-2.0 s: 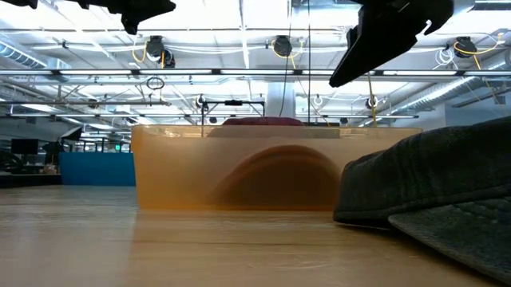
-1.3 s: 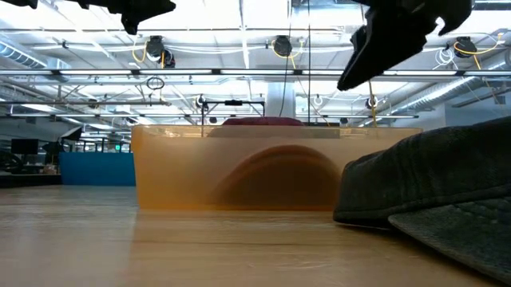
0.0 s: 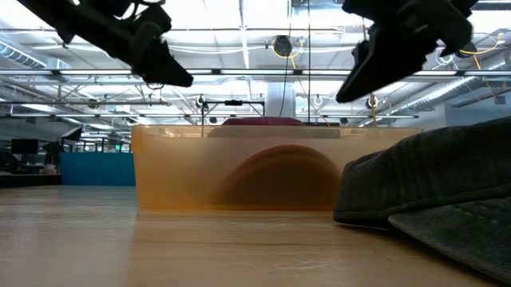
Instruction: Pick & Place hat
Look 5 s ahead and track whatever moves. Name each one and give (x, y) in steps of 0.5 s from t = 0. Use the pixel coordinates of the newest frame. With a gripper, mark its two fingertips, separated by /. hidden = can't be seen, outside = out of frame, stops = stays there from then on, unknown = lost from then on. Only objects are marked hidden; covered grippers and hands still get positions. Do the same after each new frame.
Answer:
gray cap: hidden hidden hidden hidden hidden hidden hidden (207, 132) (177, 106) (157, 119) (145, 128)
robot's left gripper: (194, 84)/(195, 81) (201, 118)/(200, 114) (202, 143)/(201, 142) (202, 157)/(201, 156) (203, 157)/(201, 157) (205, 165)/(204, 165) (209, 159)/(209, 159) (208, 118)/(208, 119) (174, 91)/(174, 91) (156, 103)/(156, 103) (136, 124)/(136, 124)
robot's right gripper: (343, 99)/(339, 100) (334, 77)/(330, 83) (340, 75)/(335, 82) (343, 90)/(338, 96) (341, 91)/(337, 96) (342, 91)/(337, 97) (342, 92)/(337, 97) (342, 92)/(337, 97) (342, 91)/(338, 97) (345, 95)/(338, 97) (340, 106)/(333, 106)

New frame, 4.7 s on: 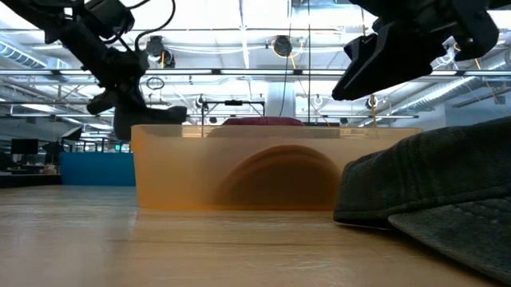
gray cap: (148, 124) (142, 131) (136, 138) (132, 143) (132, 143) (131, 144) (127, 150) (123, 156) (120, 160) stops
robot's left gripper: (147, 110)/(147, 111) (135, 131)/(135, 132) (139, 132)/(137, 135) (143, 108)/(139, 121) (156, 98)/(163, 95) (134, 130)/(147, 134) (139, 146)/(152, 148) (120, 144)/(131, 152) (133, 134)/(142, 144) (138, 113)/(143, 116) (124, 146)/(125, 147)
robot's right gripper: (343, 96)/(335, 97) (337, 115)/(332, 115) (338, 113)/(334, 115) (340, 113)/(335, 115) (338, 112)/(334, 113) (336, 90)/(331, 96) (336, 90)/(331, 96) (343, 105)/(338, 112) (341, 102)/(336, 109) (334, 106)/(329, 110) (313, 108)/(309, 108)

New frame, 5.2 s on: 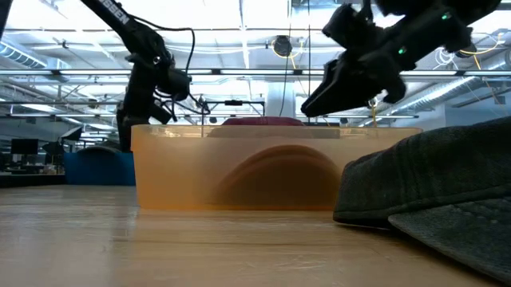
robot's left gripper: (120, 145)/(121, 150) (125, 149)/(129, 156) (131, 155)/(131, 155) (141, 141)/(141, 141) (149, 141)/(149, 141) (142, 150)/(142, 150) (142, 145)/(142, 149) (161, 122)/(163, 124) (192, 76)/(192, 74) (182, 67)/(182, 66) (176, 39)/(176, 38)
robot's right gripper: (306, 113)/(303, 111) (295, 118)/(293, 116) (297, 120)/(295, 119) (299, 120)/(297, 120) (305, 122)/(302, 123) (305, 122)/(302, 122) (305, 122)/(302, 122) (305, 122)/(302, 123) (300, 78)/(301, 82) (300, 96)/(303, 99) (316, 128)/(319, 129)

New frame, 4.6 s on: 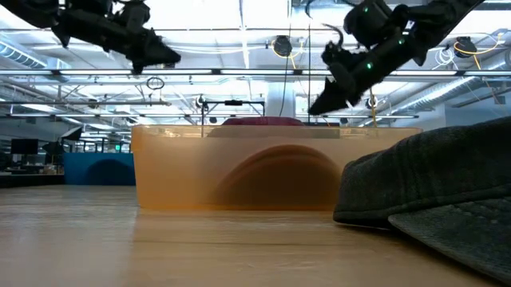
dark baseball cap: hidden hidden hidden hidden hidden hidden (275, 134) (256, 108) (248, 108) (239, 108) (236, 107)
robot's left gripper: (182, 59)/(182, 58) (177, 42)/(177, 39) (185, 52)/(184, 42) (186, 52)/(186, 42) (187, 53)/(187, 44) (197, 60)/(197, 52) (214, 61)/(214, 54) (215, 63)/(215, 58) (218, 60)/(216, 53) (235, 82)/(233, 76) (235, 89)/(233, 84)
robot's right gripper: (309, 111)/(312, 113) (315, 135)/(318, 136) (310, 151)/(311, 152) (312, 159)/(313, 160) (312, 159)/(312, 160) (305, 153)/(305, 153) (284, 119)/(284, 119) (267, 94)/(267, 94) (259, 82)/(259, 82) (251, 91)/(251, 91) (250, 90)/(250, 90)

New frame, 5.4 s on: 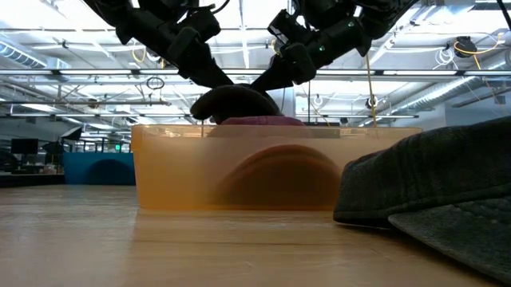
dark baseball cap: (236, 106) (217, 107) (198, 109) (171, 106) (156, 115) (140, 127) (133, 143) (132, 146) stops
robot's left gripper: (235, 89)/(233, 86) (234, 87)/(234, 87) (220, 96)/(220, 96) (179, 93)/(179, 93) (156, 99)/(156, 99) (146, 115)/(146, 115) (144, 137)/(144, 137) (147, 129)/(146, 130) (159, 106)/(158, 105) (151, 123)/(149, 128) (150, 135)/(145, 152)
robot's right gripper: (250, 90)/(250, 90) (248, 86)/(248, 86) (247, 85)/(247, 85) (249, 87)/(249, 88) (270, 115)/(268, 115) (273, 117)/(272, 118) stops

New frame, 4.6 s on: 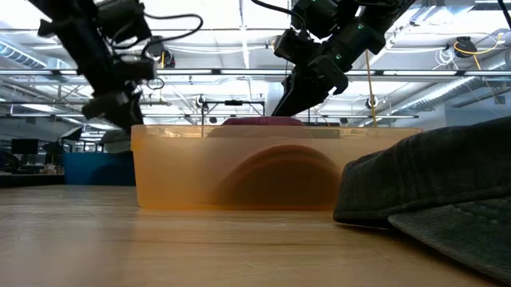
dark baseball cap: (131, 147) (131, 148) (130, 149) (129, 156) (129, 158) (129, 158) (133, 132) (155, 110) (133, 122) (129, 116) (132, 120)
robot's left gripper: (147, 131)/(143, 137) (149, 133)/(145, 153) (146, 138)/(146, 152) (142, 145)/(142, 162) (143, 135)/(142, 154) (142, 130)/(142, 139) (140, 105)/(141, 107) (147, 81)/(147, 82) (129, 92)/(129, 93) (124, 84)/(125, 85) (128, 91)/(128, 91)

